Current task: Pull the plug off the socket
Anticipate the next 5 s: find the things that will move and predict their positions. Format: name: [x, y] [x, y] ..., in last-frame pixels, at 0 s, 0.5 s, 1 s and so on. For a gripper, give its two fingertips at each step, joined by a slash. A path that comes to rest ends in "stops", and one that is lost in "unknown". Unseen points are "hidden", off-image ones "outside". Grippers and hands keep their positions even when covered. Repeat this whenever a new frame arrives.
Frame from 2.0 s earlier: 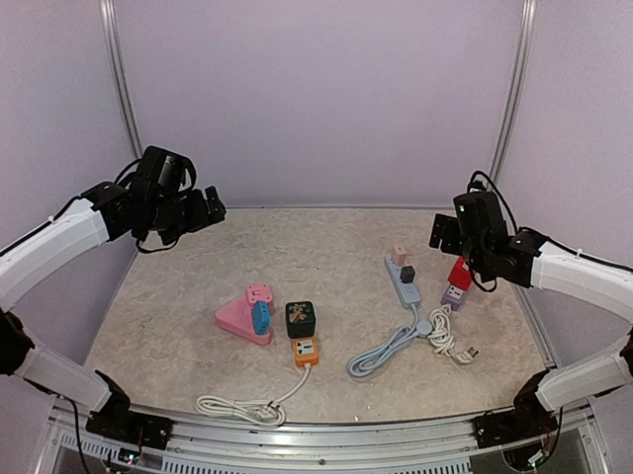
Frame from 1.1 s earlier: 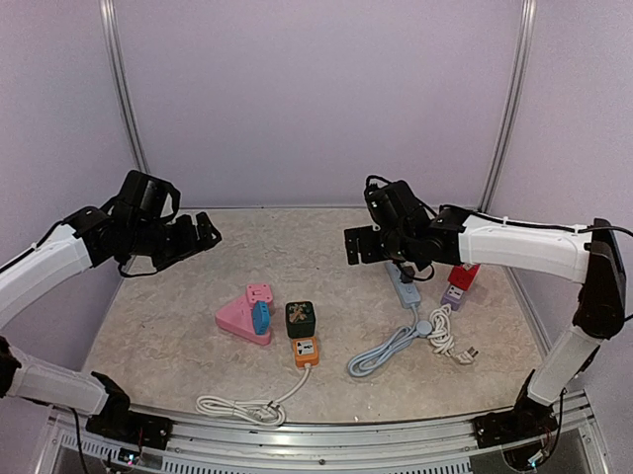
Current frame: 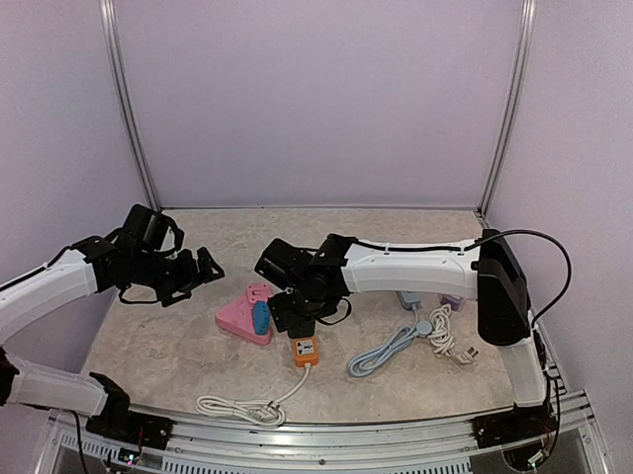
dark green cube adapter: [300, 319] [304, 319] [324, 325] [335, 330] [337, 331] [337, 331] [337, 331] [340, 330] [345, 327] [353, 318] [352, 317]
orange power strip: [303, 338] [308, 336] [328, 340] [339, 342] [341, 343] [341, 343] [341, 343] [345, 342] [351, 339] [360, 333] [358, 332]
robot's left gripper: [192, 292]/[222, 273] [197, 293]/[227, 275] [223, 288]/[255, 271] [289, 272]/[309, 258] [326, 296]/[326, 296] [328, 310]/[328, 310] [329, 315]/[329, 315] [330, 314]/[330, 314] [332, 314]/[332, 314] [326, 322]/[326, 322] [307, 312]/[307, 312]
robot's right gripper: [280, 321]/[312, 310] [291, 322]/[316, 314] [317, 328]/[341, 318] [329, 334]/[353, 324] [329, 334]/[353, 324] [329, 334]/[352, 324] [329, 333]/[352, 323] [333, 332]/[356, 321] [336, 331]/[359, 320] [345, 320]/[369, 310] [348, 325]/[371, 315]

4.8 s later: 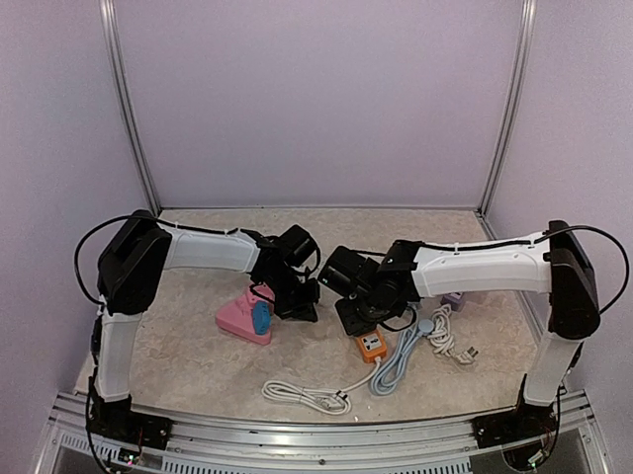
dark green cube adapter: [356, 318] [345, 315] [338, 317] [335, 318] [335, 314] [342, 291] [352, 260] [325, 256] [300, 256] [305, 259] [310, 260]
orange power strip: [362, 333] [350, 331] [341, 332] stops
robot's left gripper: [316, 319]/[316, 319] [319, 291]/[319, 291] [327, 306]/[327, 306] [331, 314]/[331, 314] [330, 316]/[330, 316] [330, 314]/[330, 314] [325, 284]/[325, 284] [263, 249]/[264, 249] [257, 259]/[259, 258] stops
robot's right gripper: [348, 319]/[371, 310] [334, 321]/[357, 311] [325, 322]/[347, 313] [321, 324]/[344, 314] [324, 317]/[347, 308] [332, 305]/[356, 297] [342, 257]/[365, 255] [308, 243]/[326, 245] [294, 254]/[309, 259] [298, 256]/[321, 264] [312, 246]/[342, 250]

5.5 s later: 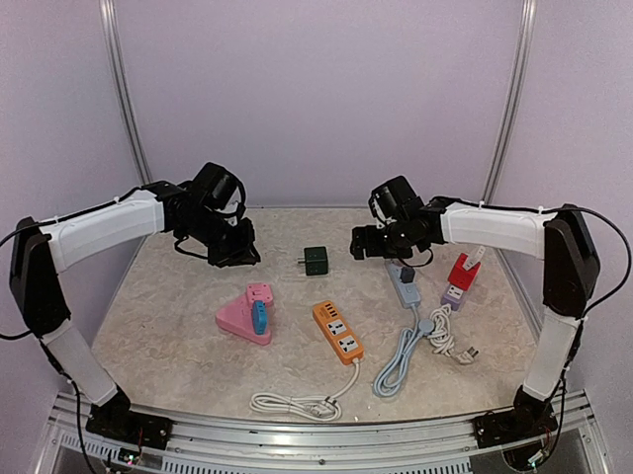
red cube socket: [463, 273] [463, 273] [463, 273] [463, 273] [466, 274] [464, 282] [448, 300] [434, 316] [443, 314] stops
purple power strip: [457, 289] [457, 289] [457, 289] [457, 289] [460, 290] [460, 299] [450, 317] [440, 334] stops
white plug adapter: [474, 258] [474, 258] [474, 258] [474, 258] [476, 259] [473, 267] [454, 286] [437, 303] [452, 300] stops
robot's left gripper: [257, 261]/[260, 260] [267, 266]/[269, 265] [270, 265]/[272, 264] [271, 266]/[273, 265] [273, 267]/[275, 266] [274, 269]/[276, 268] [288, 267]/[290, 266] [347, 270]/[349, 269] [396, 285]/[399, 284] [427, 290]/[432, 289] [436, 304]/[440, 303]
robot's right gripper: [351, 251]/[384, 250] [401, 239]/[435, 242] [480, 231]/[503, 248] [472, 242]/[487, 254] [472, 256]/[480, 261] [475, 259]/[480, 261] [446, 282]/[451, 283] [431, 300]/[436, 301] [441, 311]/[459, 315] [452, 294]/[476, 302] [458, 298]/[468, 303]

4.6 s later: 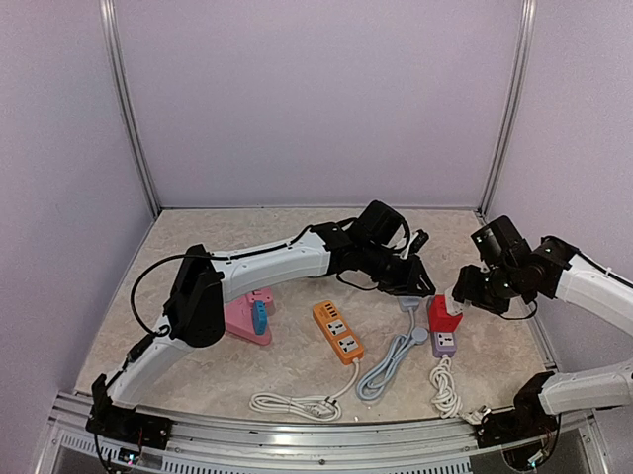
white plug adapter: [455, 301] [452, 301] [450, 302] [449, 302] [450, 301] [451, 282] [455, 265] [457, 263] [458, 271] [459, 275] [453, 275]
robot's left gripper: [429, 293]/[433, 293] [438, 302]/[442, 301] [441, 305]/[442, 305] [440, 306]/[441, 306] [439, 307]/[440, 307] [439, 307]/[440, 307] [419, 293]/[422, 293] [345, 259]/[347, 259] [314, 267]/[316, 266] stops
robot's right gripper: [454, 292]/[477, 300] [459, 297]/[465, 300] [453, 296]/[456, 298] [453, 297]/[456, 299] [453, 296]/[456, 298] [455, 274]/[458, 276] [459, 257]/[462, 260] [458, 259]/[462, 260] [454, 263]/[458, 263] [451, 269]/[462, 269] [441, 269]/[459, 269]

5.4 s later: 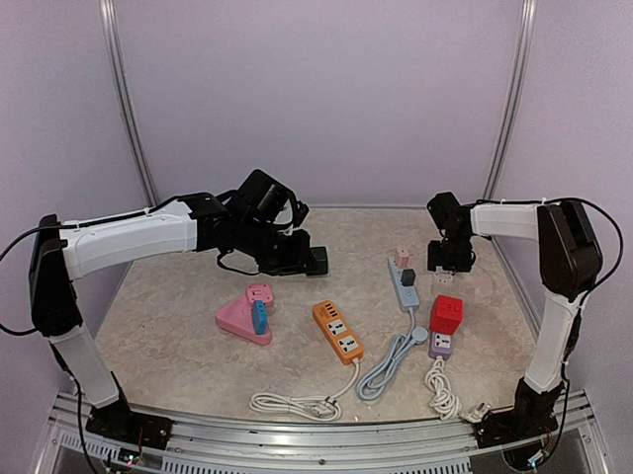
light blue power strip: [404, 283] [404, 283] [404, 283] [403, 283] [395, 287] [377, 298] [361, 312] [353, 319] stops
dark gray plug: [408, 277] [408, 277] [408, 277] [407, 277] [399, 281] [381, 292] [365, 307] [358, 314] stops
small pink plug: [402, 258] [402, 258] hidden hidden hidden [369, 271] [350, 287] [341, 295] stops
robot's left gripper: [315, 268]/[317, 268] [312, 267]/[315, 267] [307, 269]/[310, 269] [307, 269]/[309, 269] [306, 270]/[309, 269] [310, 272]/[312, 272] [332, 281]/[332, 280] [341, 284]/[341, 284] [344, 286]/[344, 286] stops
robot's right gripper: [434, 268]/[456, 269] [406, 258]/[427, 259] [398, 267]/[414, 267] [400, 273]/[413, 273] [399, 275]/[408, 275] [365, 296]/[374, 293] [350, 312]/[359, 309] stops

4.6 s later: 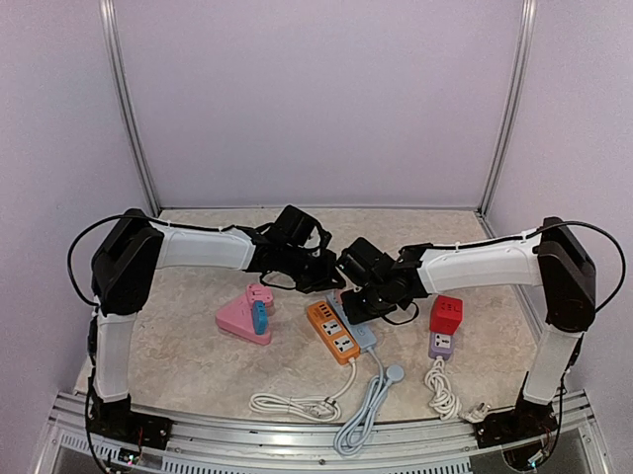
dark gray plug: [355, 314] [356, 315] [357, 315] [357, 316] [356, 312] [357, 310] [353, 311] [353, 311] [356, 310] [357, 306] [367, 287]
robot's left gripper: [343, 287]/[343, 287] [346, 288]/[346, 288] [348, 288]/[348, 288] [336, 290]/[336, 290] [340, 305]/[340, 305] [344, 313]/[344, 313] [348, 306]/[348, 306] [349, 308]/[349, 308] stops
robot's right gripper: [349, 313]/[358, 311] [351, 313]/[360, 311] [354, 310]/[363, 309] [352, 314]/[362, 312] [351, 310]/[360, 309] [353, 308]/[362, 307] [347, 308]/[357, 308] [350, 307]/[360, 306] [351, 305]/[361, 305] [352, 306]/[361, 305] [358, 286]/[368, 286]

